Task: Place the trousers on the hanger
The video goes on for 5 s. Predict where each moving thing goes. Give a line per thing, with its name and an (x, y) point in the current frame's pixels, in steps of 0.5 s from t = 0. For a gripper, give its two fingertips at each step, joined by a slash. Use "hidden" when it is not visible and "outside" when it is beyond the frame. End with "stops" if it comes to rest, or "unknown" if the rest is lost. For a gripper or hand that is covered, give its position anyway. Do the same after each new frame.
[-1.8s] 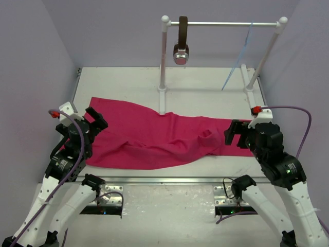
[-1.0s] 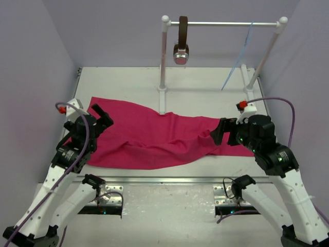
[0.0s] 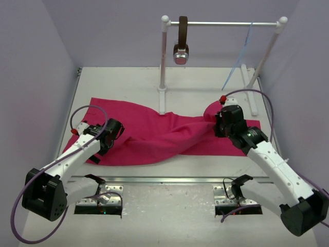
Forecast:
pink trousers: (155, 133) (155, 134) (156, 134) (156, 134) (156, 134) (156, 134) (159, 132) (163, 129) (165, 129) stops
robot's left gripper: (95, 158)/(106, 143) (95, 165)/(106, 150) (105, 159)/(108, 154) (100, 148)/(100, 148) (102, 165)/(110, 153) (109, 159)/(110, 157) (106, 150)/(106, 149) (104, 113)/(104, 112) (116, 92)/(126, 86) (90, 134)/(100, 119) (101, 141)/(110, 127)
robot's right gripper: (215, 128)/(216, 128) (213, 124)/(232, 125) (211, 125)/(230, 125) (205, 140)/(223, 139) (203, 139)/(220, 138) (200, 137)/(217, 135) (203, 138)/(220, 138) (207, 141)/(225, 142) (207, 135)/(225, 136) (203, 138)/(220, 139) (196, 137)/(208, 139)

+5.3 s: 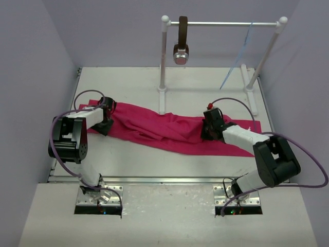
pink trousers: (166, 130) (170, 133) (174, 136) (172, 137) (171, 137) (170, 137) stops
robot's left gripper: (105, 134)/(107, 130) (100, 130)/(101, 129) (100, 133)/(100, 132) (97, 135)/(98, 134) (96, 134)/(98, 132) (94, 136)/(105, 121) (99, 126)/(112, 114) stops
robot's right gripper: (201, 136)/(201, 136) (213, 135)/(213, 135) (221, 120)/(221, 120) (225, 127)/(235, 126) (217, 139)/(234, 139) (199, 145)/(213, 143) (190, 143)/(196, 139) (190, 146)/(190, 146) (189, 138)/(189, 138) (186, 136)/(186, 136) (190, 140)/(190, 140)

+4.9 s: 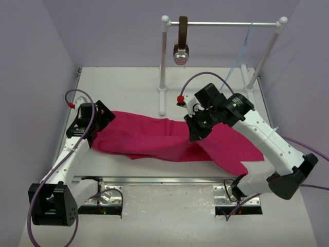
robot's left gripper: (98, 126)/(112, 115) (98, 126)/(111, 115) (94, 131)/(107, 118) (96, 130)/(108, 116) (97, 130)/(110, 117) stops
robot's right gripper: (191, 140)/(191, 140) (190, 115)/(190, 115) (201, 108)/(220, 105) (209, 153)/(227, 148) (216, 153)/(216, 153) (217, 143)/(217, 143) (215, 141)/(215, 141) (211, 141)/(211, 141) (232, 119)/(249, 117) (226, 101)/(246, 103) (196, 143)/(209, 138)

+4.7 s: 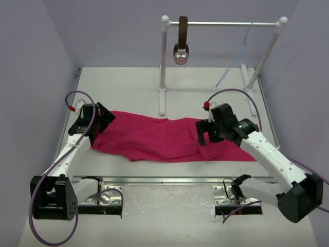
robot's left gripper: (99, 129)/(112, 117) (99, 132)/(112, 120) (99, 133)/(112, 121) (100, 132)/(113, 121) (100, 133)/(113, 121) (101, 132)/(114, 121) stops
robot's right gripper: (199, 141)/(216, 136) (193, 138)/(202, 134) (197, 143)/(201, 142) (198, 143)/(198, 143) (225, 130)/(225, 130) (248, 115)/(260, 128) (196, 140)/(213, 135) (200, 136)/(217, 130) (218, 136)/(218, 136) (255, 115)/(256, 115) (250, 110)/(270, 115)

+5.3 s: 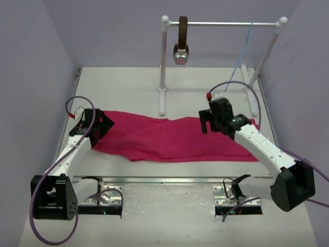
robot's left gripper: (97, 138)/(110, 125) (97, 148)/(108, 134) (105, 154)/(115, 140) (99, 156)/(108, 141) (98, 155)/(108, 141) (97, 152)/(108, 137) (97, 151)/(108, 137) (97, 150)/(108, 136) (95, 150)/(106, 135) (104, 124)/(115, 111) (112, 131)/(120, 117)
robot's right gripper: (206, 127)/(224, 123) (181, 156)/(196, 147) (177, 154)/(186, 149) (188, 160)/(188, 160) (174, 164)/(188, 154) (160, 156)/(168, 149) (165, 153)/(165, 153) (167, 153)/(167, 153) (168, 168)/(176, 160) (195, 138)/(213, 136) (209, 139)/(225, 144)

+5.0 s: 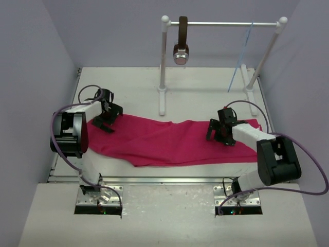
pink trousers: (171, 141) (169, 140) (169, 140) (169, 140) (168, 139) (168, 139) (168, 139) (168, 139) (168, 139) (167, 139) (165, 137)
robot's left gripper: (113, 131)/(121, 117) (103, 134)/(107, 119) (86, 116)/(94, 100) (97, 146)/(104, 131) (90, 117)/(99, 101) (97, 117)/(107, 105) (98, 120)/(103, 115) (100, 123)/(104, 119) (103, 122)/(103, 122) (99, 116)/(99, 116) (89, 113)/(89, 113)
robot's right gripper: (208, 140)/(224, 144) (216, 140)/(231, 148) (202, 132)/(219, 134) (171, 148)/(182, 144) (172, 153)/(184, 148) (175, 146)/(189, 141) (177, 146)/(190, 142) (177, 147)/(191, 143) (177, 147)/(190, 142) (179, 151)/(193, 147) (179, 148)/(193, 144)

